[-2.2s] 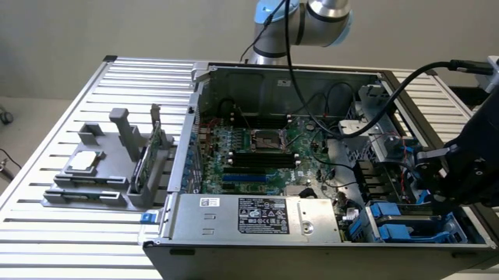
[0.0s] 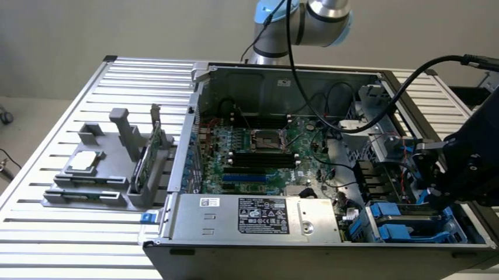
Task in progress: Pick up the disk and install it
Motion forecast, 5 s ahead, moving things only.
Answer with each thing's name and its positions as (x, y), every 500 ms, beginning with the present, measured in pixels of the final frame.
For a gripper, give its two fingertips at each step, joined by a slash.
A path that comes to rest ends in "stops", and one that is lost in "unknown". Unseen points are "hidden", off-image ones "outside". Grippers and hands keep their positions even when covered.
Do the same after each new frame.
gripper: (433, 207)/(433, 207) (432, 205)/(432, 204) (432, 202)/(431, 202) (431, 200)/(430, 200) (430, 197)/(430, 197) (430, 195)/(430, 195) stops

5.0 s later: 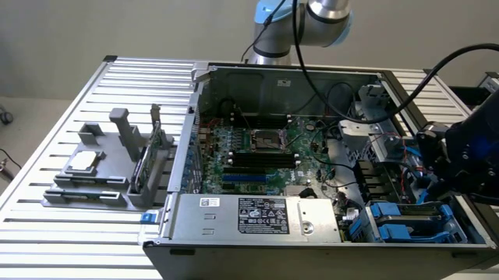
gripper: (433, 194)/(433, 194) (434, 195)/(434, 195) (434, 196)/(434, 196) (434, 199)/(434, 198) (434, 200)/(434, 200) (434, 201)/(434, 200) (436, 204)/(431, 199) (437, 204)/(431, 199) (439, 207)/(429, 197) (442, 211)/(427, 194) (442, 211)/(426, 191)

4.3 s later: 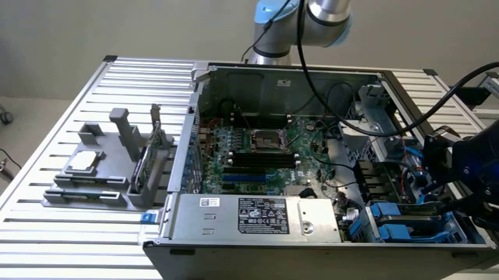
gripper: (440, 209)/(429, 196) (443, 212)/(426, 192) (442, 210)/(425, 191) stops

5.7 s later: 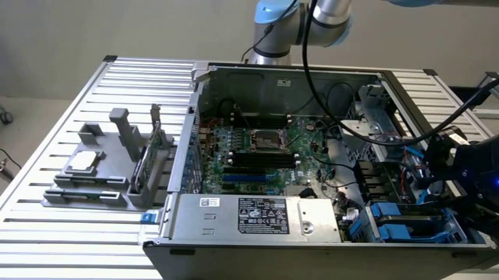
gripper: (437, 206)/(424, 186) (435, 202)/(426, 188) (433, 200)/(427, 190) (432, 197)/(429, 193) (432, 197)/(429, 193) (432, 197)/(429, 193) (430, 196)/(427, 191) (428, 194)/(425, 189) (421, 196)/(418, 191) (419, 202)/(415, 197) (419, 208)/(415, 203)

